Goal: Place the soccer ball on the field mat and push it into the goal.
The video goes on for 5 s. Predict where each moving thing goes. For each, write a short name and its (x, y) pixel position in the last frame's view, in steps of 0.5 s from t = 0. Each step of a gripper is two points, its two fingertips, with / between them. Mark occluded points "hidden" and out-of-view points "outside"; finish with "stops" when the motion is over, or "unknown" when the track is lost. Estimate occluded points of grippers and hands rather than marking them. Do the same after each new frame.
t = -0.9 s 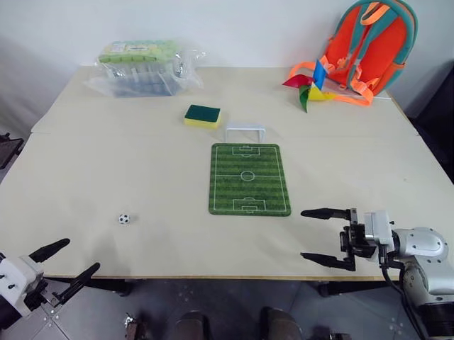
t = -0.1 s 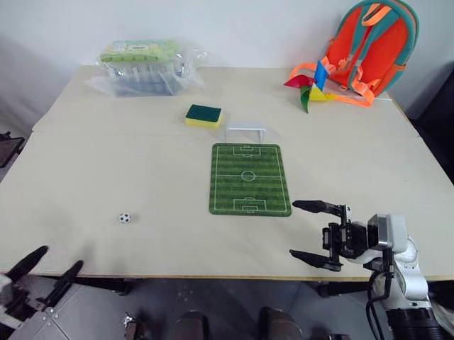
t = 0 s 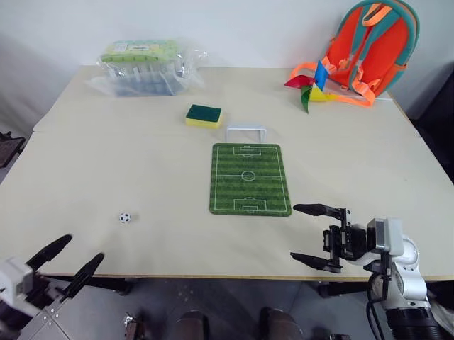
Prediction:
small black and white soccer ball: (124, 219) (120, 220) (137, 214) (232, 201) (251, 199) (250, 201) (250, 201) (250, 201) (250, 201) (250, 175) (250, 154)
left gripper: (71, 236)/(103, 254) (113, 210)/(139, 222) (137, 210)/(146, 216) (234, 196)/(238, 205) (254, 195)/(258, 207) (251, 183)/(258, 204) (207, 206)/(211, 224) (228, 217)/(231, 222) (258, 205)/(259, 208) (224, 136)/(226, 139) (152, 160)/(156, 163)
right gripper: (293, 207)/(290, 254) (297, 210)/(292, 254) (302, 211)/(293, 252) (338, 211)/(328, 250) (342, 210)/(329, 249) (336, 211)/(323, 250) (333, 211)/(320, 250) (346, 202)/(330, 237) (365, 211)/(344, 243) (378, 195)/(347, 217) (373, 181)/(341, 199)

